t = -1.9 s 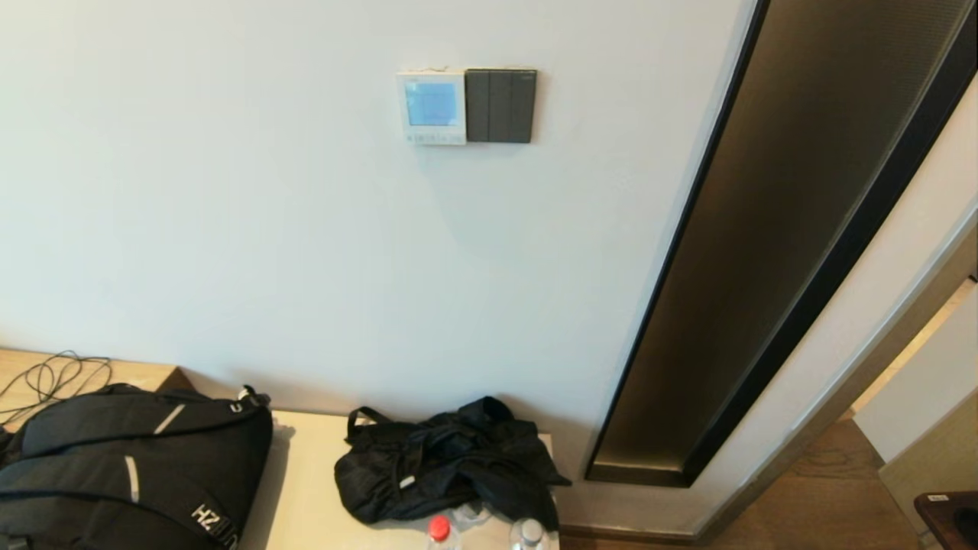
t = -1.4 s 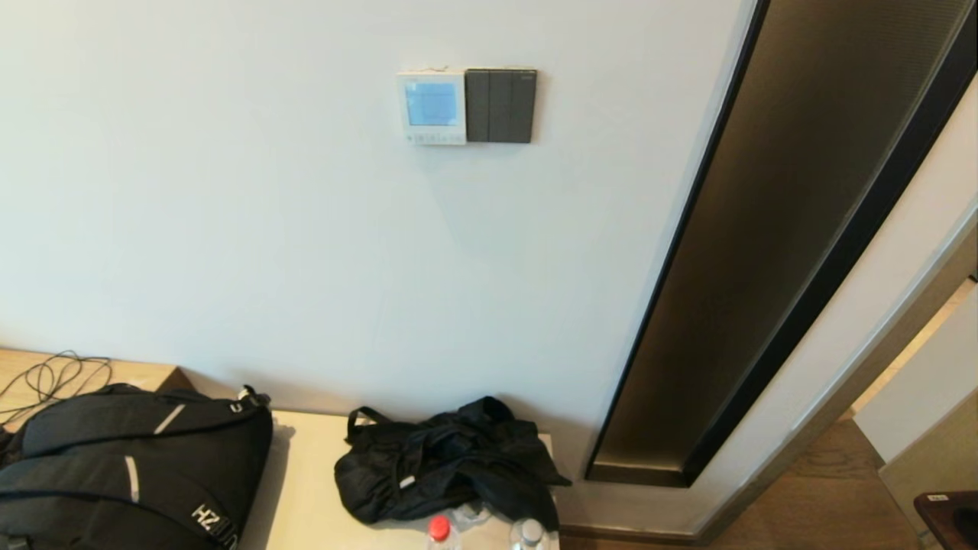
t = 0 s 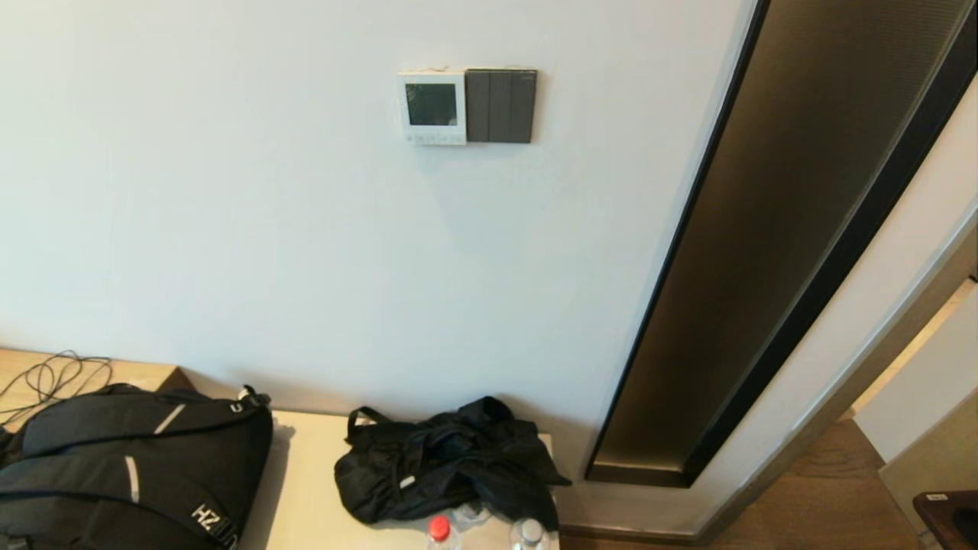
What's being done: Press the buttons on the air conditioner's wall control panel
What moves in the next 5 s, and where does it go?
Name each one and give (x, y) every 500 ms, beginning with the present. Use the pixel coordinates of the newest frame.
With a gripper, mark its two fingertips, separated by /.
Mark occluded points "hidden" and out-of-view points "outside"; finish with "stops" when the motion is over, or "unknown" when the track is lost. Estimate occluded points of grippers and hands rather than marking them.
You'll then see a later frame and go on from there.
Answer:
robot's left gripper: outside outside (2, 219)/(5, 219) (231, 85)/(233, 85) (361, 115)/(362, 115) (426, 120)/(427, 120) (451, 123)/(452, 123) (463, 132)/(464, 132) (472, 131)/(473, 131) (469, 136)/(470, 136) (458, 128)/(460, 128)

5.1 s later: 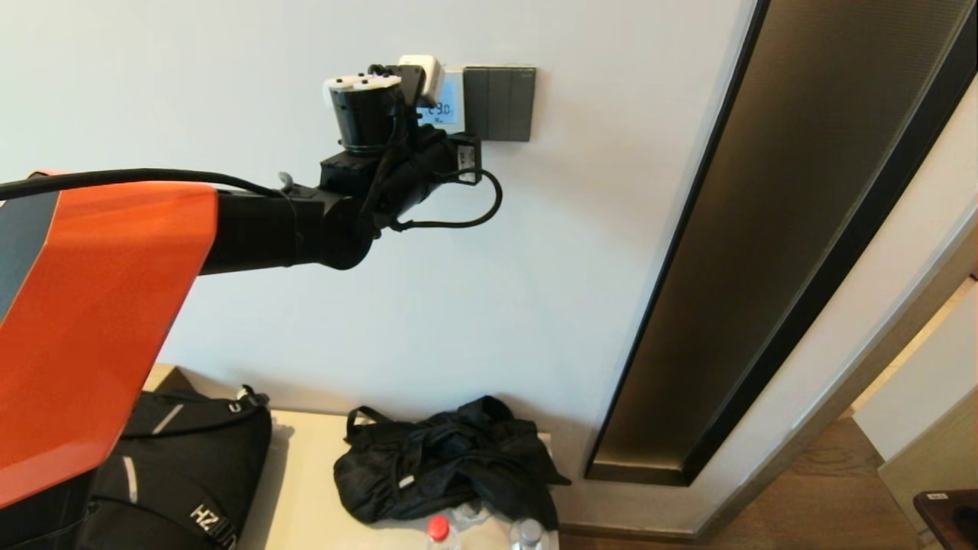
robot's left gripper: (458, 127)/(459, 127) (460, 119)/(461, 119) (455, 122)/(457, 122) (437, 140)/(438, 140) (440, 138)/(441, 138) (433, 134)/(435, 135) (422, 132)/(424, 132) (422, 134)/(423, 134) (429, 137)/(430, 137) (436, 133)/(437, 134) (437, 131)/(438, 132)

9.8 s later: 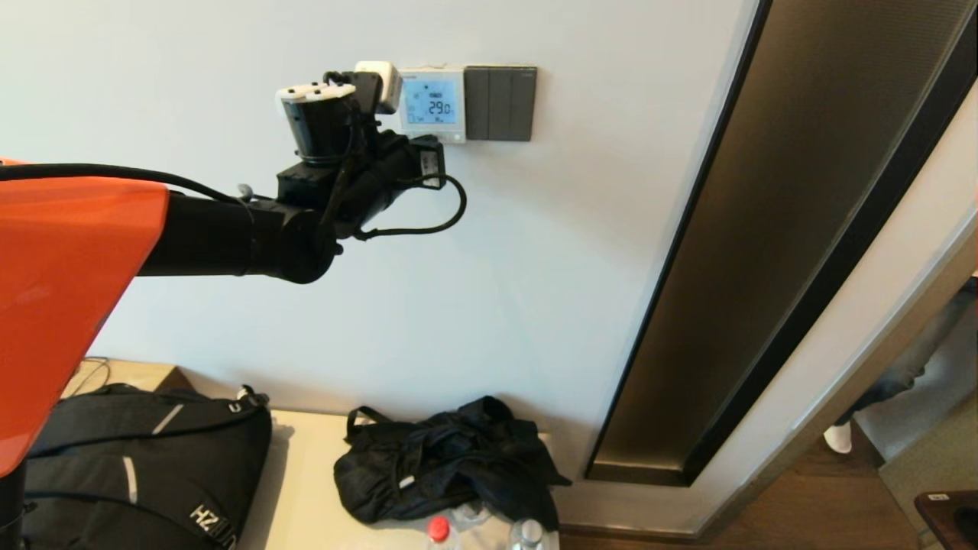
robot's left gripper: (434, 133)/(435, 133) (438, 139)/(440, 139) (433, 137)/(435, 137) (430, 135)/(432, 135) (433, 135)/(434, 135) (436, 136)/(437, 137) (431, 132)/(432, 133) (401, 122)/(402, 122) (310, 147)/(312, 147) (146, 234)/(148, 234) (57, 395)/(60, 395)

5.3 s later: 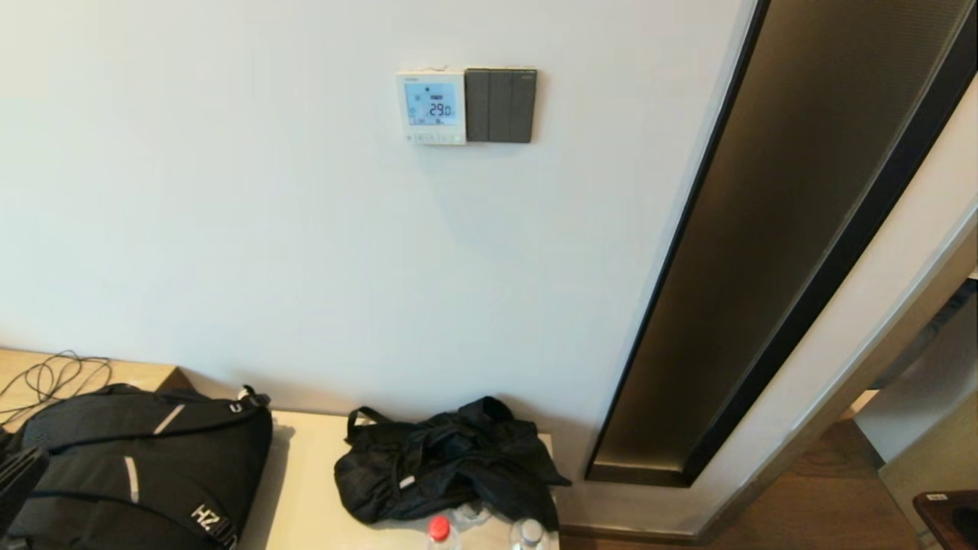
robot's left gripper: (34, 448)/(37, 448) outside outside outside outside stops

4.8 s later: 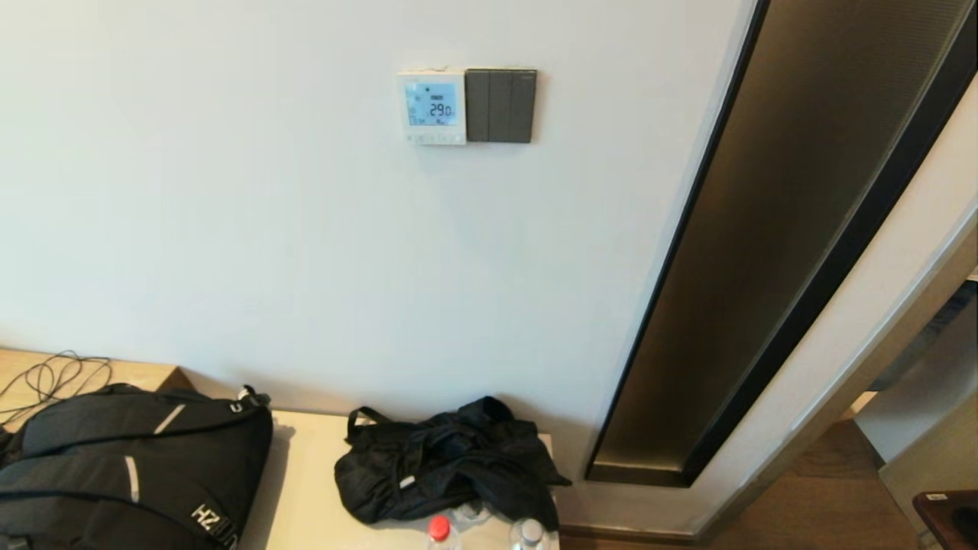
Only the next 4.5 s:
robot's left gripper: outside outside outside outside (89, 167)/(91, 167) (270, 102)/(272, 102) (392, 124)/(394, 124) (458, 137)/(460, 137) (475, 144)/(477, 144) (465, 141)/(467, 141)

